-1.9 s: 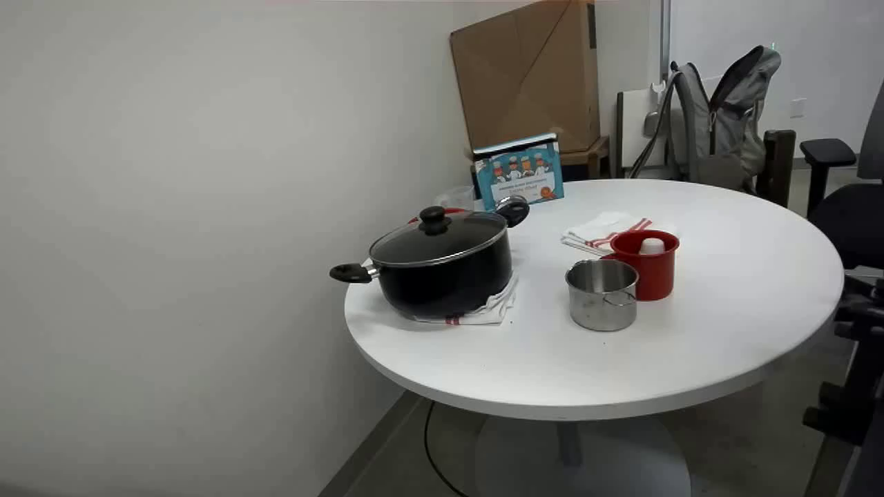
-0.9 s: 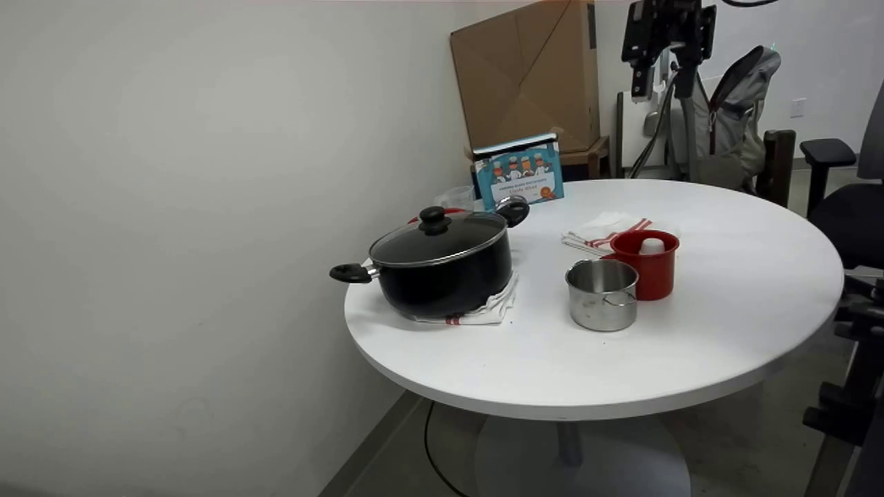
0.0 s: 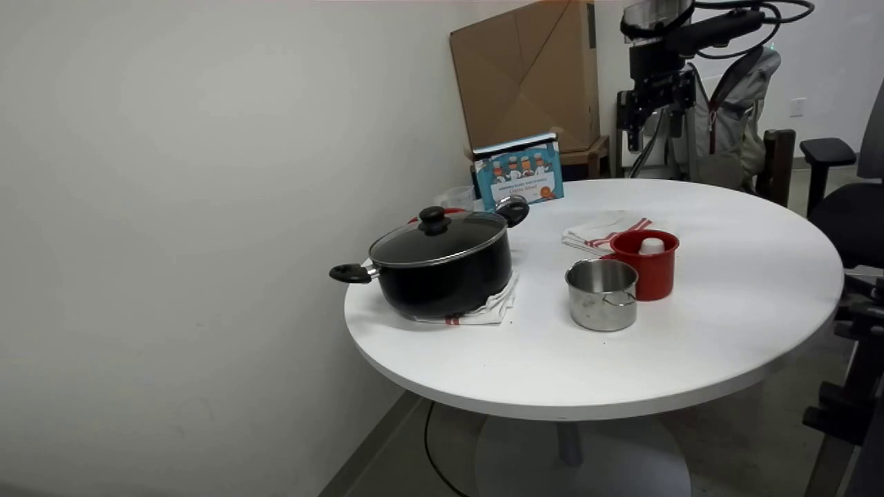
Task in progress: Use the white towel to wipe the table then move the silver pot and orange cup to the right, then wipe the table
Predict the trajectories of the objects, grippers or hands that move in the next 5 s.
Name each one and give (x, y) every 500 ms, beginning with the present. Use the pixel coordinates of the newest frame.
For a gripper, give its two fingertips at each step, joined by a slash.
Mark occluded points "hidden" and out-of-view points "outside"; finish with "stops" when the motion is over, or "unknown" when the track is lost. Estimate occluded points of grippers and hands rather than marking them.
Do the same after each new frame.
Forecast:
white towel with red stripes: (617, 235) (617, 235) (617, 235) (617, 235) (613, 237) (604, 242) (593, 248) (569, 266) (556, 275) (578, 260) (625, 238)
gripper: (674, 138)/(637, 154) (654, 174)/(620, 190) (635, 204)/(605, 220) (639, 221)/(611, 235) (631, 234)/(613, 243) (619, 236)/(616, 237) (598, 248)/(596, 249) (556, 274)/(554, 276) (550, 280)/(549, 282) (579, 262)/(577, 263) (625, 239)/(623, 240)

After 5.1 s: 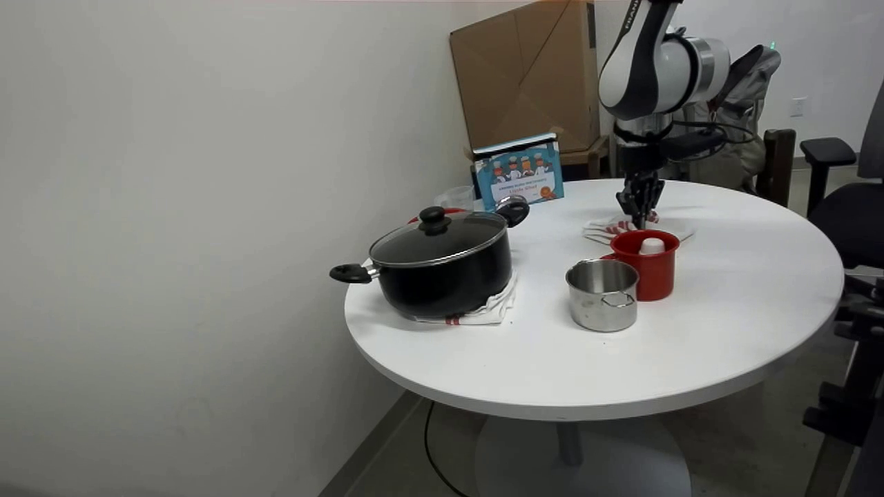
white towel with red stripes: (638, 232) (697, 217) (711, 215) (672, 240) (642, 256) (661, 253) (704, 238) (727, 231) (717, 228) stops
small silver pot: (602, 294) (602, 294) (602, 294) (602, 294) (586, 301) stops
gripper: (639, 234)/(637, 235) (700, 216)/(697, 217) (713, 214)/(710, 215) (671, 238)/(669, 239) (642, 259)/(640, 261) (650, 256)/(648, 257) (707, 235)/(705, 236) (737, 228)/(721, 234) (714, 217)/(688, 225) (682, 182)/(657, 188) (642, 194)/(616, 200)

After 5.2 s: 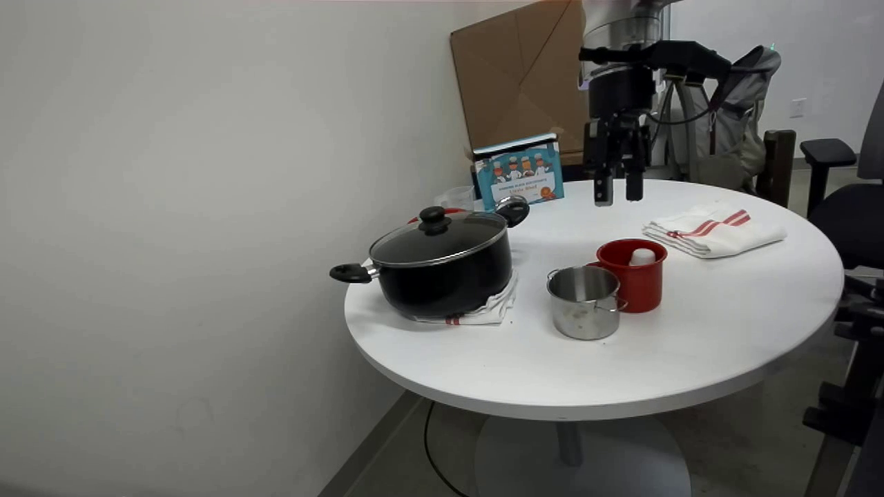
small silver pot: (584, 302) (584, 302) (584, 302) (584, 302) (584, 302) (584, 302) (584, 302) (584, 302) (586, 304) (587, 306) (579, 279)
red-orange cup: (631, 275) (631, 275) (631, 275) (631, 275) (631, 275) (631, 275) (631, 275) (631, 275) (625, 273) (618, 272) (612, 248)
gripper: (634, 201)/(607, 207) (627, 215)/(596, 225) (632, 224)/(599, 241) (639, 234)/(609, 256) (637, 246)/(610, 270) (629, 255)/(602, 280) (614, 258)/(585, 284) (613, 265)/(584, 292) (613, 284)/(596, 301) (604, 291)/(601, 294) (597, 265)/(595, 267)

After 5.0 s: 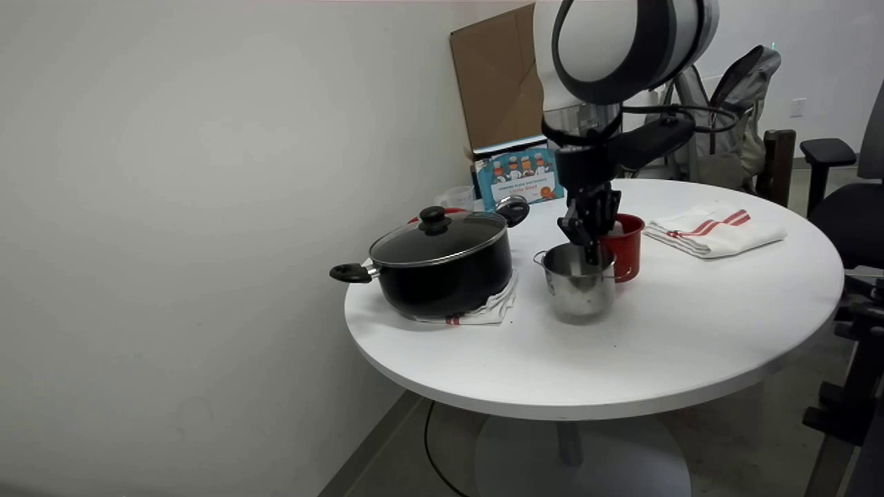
small silver pot: (579, 279) (590, 210) (606, 158) (619, 152) (631, 176) (636, 197) (636, 202) stops
red-orange cup: (612, 248) (625, 189) (641, 143) (653, 139) (664, 164) (668, 186) stops
gripper: (597, 265)/(595, 267) (608, 203)/(605, 204) (625, 150)/(623, 151) (636, 138)/(634, 138) (651, 174)/(649, 174) (655, 195)/(653, 196) (657, 187)/(644, 191) (653, 161)/(624, 167) (670, 133)/(638, 136) (731, 132)/(694, 137) (737, 154)/(699, 169)

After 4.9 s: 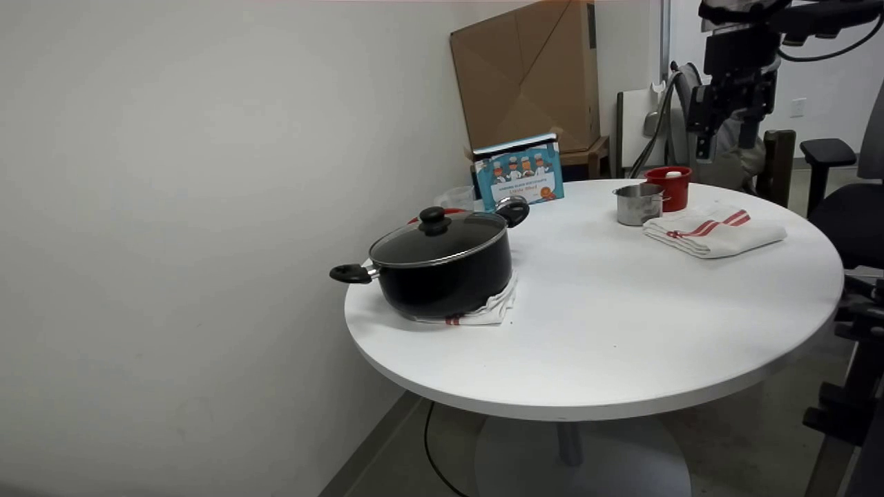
white towel with red stripes: (713, 232) (713, 232) (713, 232) (713, 232) (713, 232) (713, 232) (713, 232) (702, 235) (668, 253) (617, 295) (565, 337)
gripper: (743, 149)/(706, 162) (733, 162)/(693, 178) (754, 175)/(709, 188) (745, 191)/(702, 205) (723, 208)/(685, 222) (741, 218)/(702, 232) (745, 233)/(722, 242) (727, 238)/(724, 239) (688, 252)/(686, 253) (634, 283)/(632, 284) (594, 338)/(593, 341)

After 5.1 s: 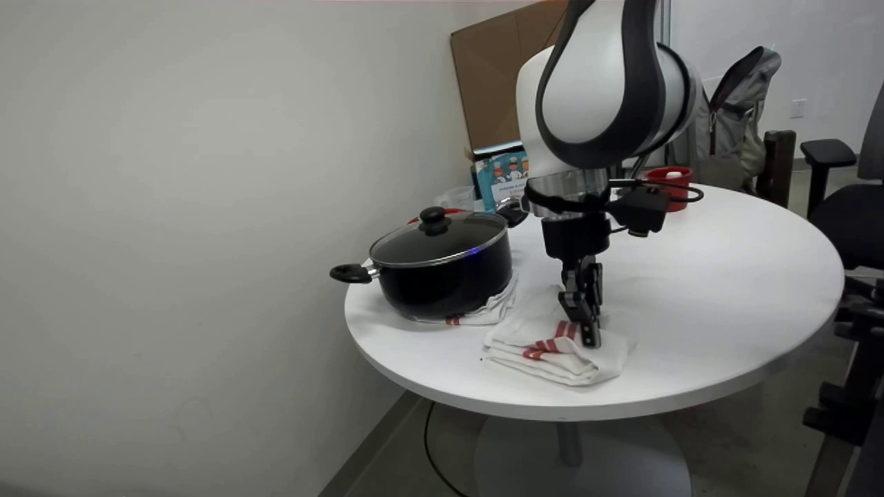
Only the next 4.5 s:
white towel with red stripes: (558, 342) (565, 335) (607, 293) (645, 268) (634, 301) (603, 358) (606, 415) (623, 421) (613, 370) (589, 293)
gripper: (593, 344)/(592, 347) (594, 350)/(593, 353) (633, 299)/(632, 301) (676, 271)/(674, 273) (670, 281)/(668, 283) (638, 363)/(638, 366) (644, 423)/(645, 427) (659, 424)/(660, 427) (691, 409)/(691, 412) (604, 268)/(603, 270)

